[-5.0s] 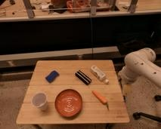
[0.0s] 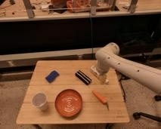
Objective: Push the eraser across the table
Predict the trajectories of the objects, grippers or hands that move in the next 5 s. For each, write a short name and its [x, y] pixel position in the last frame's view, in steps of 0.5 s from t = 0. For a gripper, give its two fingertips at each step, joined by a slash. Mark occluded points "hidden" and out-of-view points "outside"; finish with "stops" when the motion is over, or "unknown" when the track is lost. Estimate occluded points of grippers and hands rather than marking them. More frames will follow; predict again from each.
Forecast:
robot's right gripper: [101, 82]/[95, 67] [99, 81]/[93, 66] [98, 81]/[92, 66] [97, 80]/[91, 66] [95, 80]/[90, 67] [92, 76]/[91, 72] [91, 75]/[91, 74] [91, 75]/[91, 74] [90, 75]/[90, 74] [88, 75]/[88, 74] [86, 74]/[85, 73]

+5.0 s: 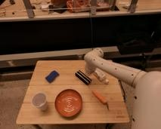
robot's right gripper: [86, 74]/[85, 73] [83, 74]/[83, 73] [80, 73]/[80, 72] [78, 73]/[78, 72] [77, 73]/[77, 72] [76, 73]/[76, 72] [76, 73]/[75, 73] [75, 73]/[75, 73] stops

